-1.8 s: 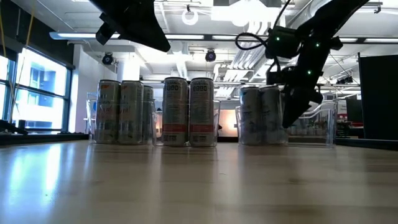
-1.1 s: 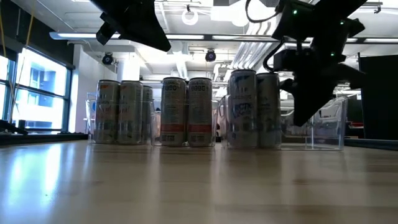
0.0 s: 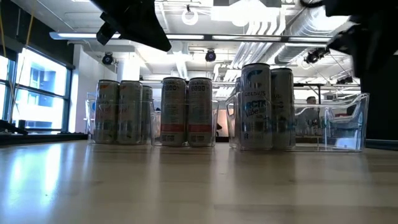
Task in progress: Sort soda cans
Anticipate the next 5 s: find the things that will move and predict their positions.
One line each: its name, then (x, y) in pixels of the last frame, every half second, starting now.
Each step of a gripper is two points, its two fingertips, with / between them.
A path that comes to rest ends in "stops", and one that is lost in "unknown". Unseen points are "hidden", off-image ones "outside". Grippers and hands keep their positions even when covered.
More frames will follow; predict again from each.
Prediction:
clear plastic bin with blue-striped cans: (295, 123) (292, 124) (285, 124) (278, 124) (272, 124) (261, 125) (254, 125) (251, 125) stops
robot's right gripper: (365, 74)/(354, 78) (354, 113)/(354, 113) (316, 109)/(316, 109) (299, 95)/(299, 95) (332, 117)/(332, 117) (307, 117)/(307, 117) (293, 120)/(293, 120) (278, 126)/(278, 126) (269, 123)/(269, 123) (263, 129)/(263, 129) (259, 119)/(259, 119)

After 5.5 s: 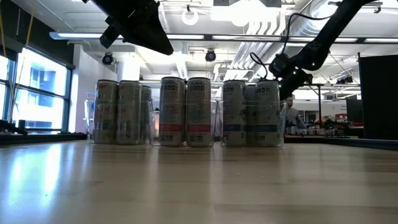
robot's left gripper: (172, 52)/(172, 52) (168, 54)/(168, 54) (123, 52)/(123, 52) (161, 105)/(161, 105) (163, 109)/(163, 109) (174, 83)/(174, 83) (127, 92)/(127, 92) (99, 128)/(99, 128) (115, 104)/(115, 104) (133, 62)/(133, 62) (117, 71)/(117, 71)
robot's right gripper: (252, 115)/(252, 115) (266, 88)/(266, 88) (275, 34)/(275, 34) (283, 88)/(283, 88) (281, 102)/(281, 102) (268, 124)/(268, 124) (259, 117)/(259, 117) (264, 87)/(264, 87) (298, 57)/(298, 57) (318, 27)/(318, 27) (313, 36)/(313, 36)

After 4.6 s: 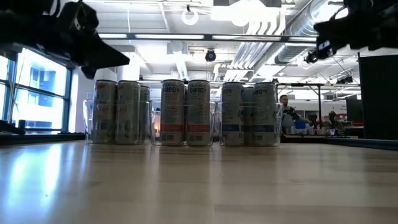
robot's left gripper: (131, 62)/(131, 62) (116, 68)/(116, 68) (108, 61)/(108, 61) (105, 58)/(105, 58) (105, 64)/(105, 64) (104, 67)/(104, 67) (101, 44)/(101, 44) (101, 47)/(101, 47) (101, 47)/(101, 47) (101, 48)/(101, 48) (102, 53)/(102, 53)
robot's right gripper: (315, 25)/(315, 25) (317, 30)/(317, 30) (329, 37)/(329, 37) (315, 40)/(315, 40) (321, 54)/(321, 54) (321, 54)/(321, 54) (322, 50)/(322, 50) (319, 54)/(319, 54) stops

